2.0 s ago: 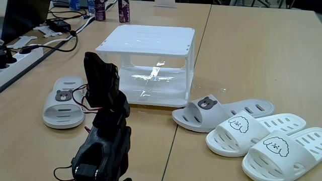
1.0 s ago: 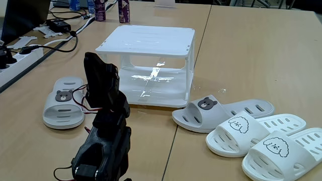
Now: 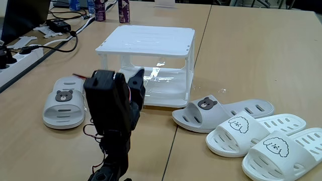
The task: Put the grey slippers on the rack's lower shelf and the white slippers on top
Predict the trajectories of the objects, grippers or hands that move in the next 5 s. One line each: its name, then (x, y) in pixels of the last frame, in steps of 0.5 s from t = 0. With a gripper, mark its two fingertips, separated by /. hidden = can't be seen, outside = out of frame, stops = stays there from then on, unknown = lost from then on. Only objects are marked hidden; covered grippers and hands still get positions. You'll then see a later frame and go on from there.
grey bear slipper: (64, 103) (64, 103) (64, 103) (64, 102) (66, 101) (68, 100) (71, 97) (93, 93) (112, 100) (122, 97) (127, 88)
gripper: (145, 72)/(145, 72) (94, 107)/(94, 107) (65, 102)/(65, 108) (70, 95)/(69, 105) (66, 91)/(65, 102) (67, 86)/(67, 86) (74, 79)/(73, 79) (105, 75)/(105, 75) (122, 89)/(122, 89) (124, 77)/(124, 77) (131, 71)/(131, 72)

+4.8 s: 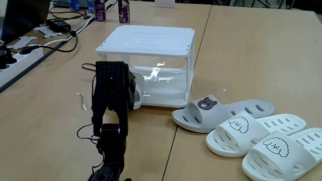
grey bear slipper: (125, 91) (129, 84) (131, 80) (131, 80) (131, 81) (130, 82) (127, 84) stops
gripper: (130, 71)/(130, 72) (132, 67)/(132, 67) (134, 64)/(134, 64) (134, 67)/(132, 76) (133, 71)/(131, 82) (132, 69)/(129, 83) (125, 71)/(123, 84) (124, 72)/(122, 84) (122, 71)/(119, 85) (125, 53)/(125, 53) (138, 96)/(138, 96)

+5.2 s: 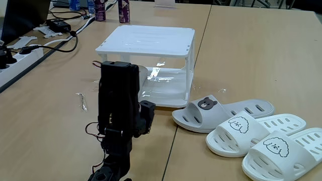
grey bear slipper: (222, 114) (222, 114) (223, 114) (226, 112) (223, 110) (206, 107) (176, 97) (148, 93) (153, 85) (162, 85) (164, 86)
gripper: (155, 106)/(155, 106) (194, 103)/(191, 111) (203, 94)/(201, 105) (223, 93)/(220, 102) (226, 86)/(226, 86) (202, 85)/(202, 85) (167, 78)/(167, 78) (136, 82)/(136, 82) (144, 67)/(144, 67) (161, 68)/(161, 68) (159, 71)/(159, 71)

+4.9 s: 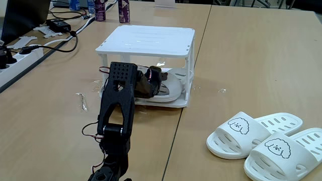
white dog slipper: (253, 134) (253, 134) (253, 134) (253, 134) (253, 134) (253, 134) (256, 127) (263, 109) (270, 92) (249, 57) (167, 20)
gripper: (160, 70)/(160, 71) (158, 71)/(155, 82) (153, 74)/(150, 86) (169, 60)/(169, 60) (183, 109)/(183, 109) (221, 125)/(219, 130) (235, 118)/(232, 127) (250, 114)/(247, 126) (265, 101)/(265, 101) (251, 34)/(251, 35) outside

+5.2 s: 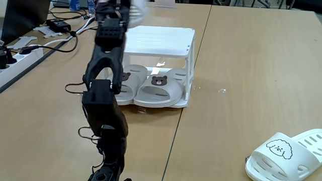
white dog slipper: (124, 7) (101, 16) (119, 23) (126, 30) (126, 34) stops
gripper: outside outside (128, 7)/(127, 8) (129, 11)/(127, 24) (128, 13)/(126, 27) (127, 19)/(124, 33) (156, 5)/(156, 5) (166, 64)/(166, 64) (205, 107)/(205, 107) (243, 153)/(243, 153) (260, 145)/(258, 154)

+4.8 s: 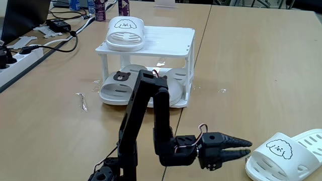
white dog slipper: (290, 155) (290, 155) (291, 155) (294, 155) (293, 114) (291, 62) (275, 10) (186, 4) (171, 11) (164, 16) (160, 18)
gripper: (252, 146)/(252, 148) (264, 146)/(262, 154) (281, 145)/(278, 156) (291, 139)/(288, 150) (293, 127)/(293, 128) (313, 62)/(313, 62) outside outside outside (164, 2)/(164, 2) (160, 2)/(160, 2)

